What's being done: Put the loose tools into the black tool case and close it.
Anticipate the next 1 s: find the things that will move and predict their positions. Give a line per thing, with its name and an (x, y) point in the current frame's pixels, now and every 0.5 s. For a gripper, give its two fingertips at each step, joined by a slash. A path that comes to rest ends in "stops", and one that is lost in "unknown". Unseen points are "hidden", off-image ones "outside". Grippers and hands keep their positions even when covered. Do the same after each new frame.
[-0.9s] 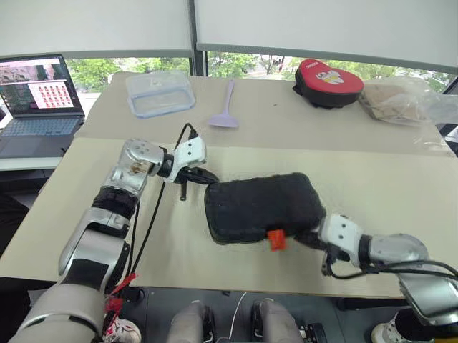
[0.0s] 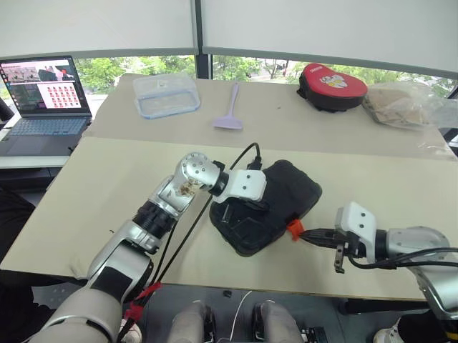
right gripper: (300, 237)/(300, 234) (288, 234)/(289, 232) (283, 218)/(284, 215)

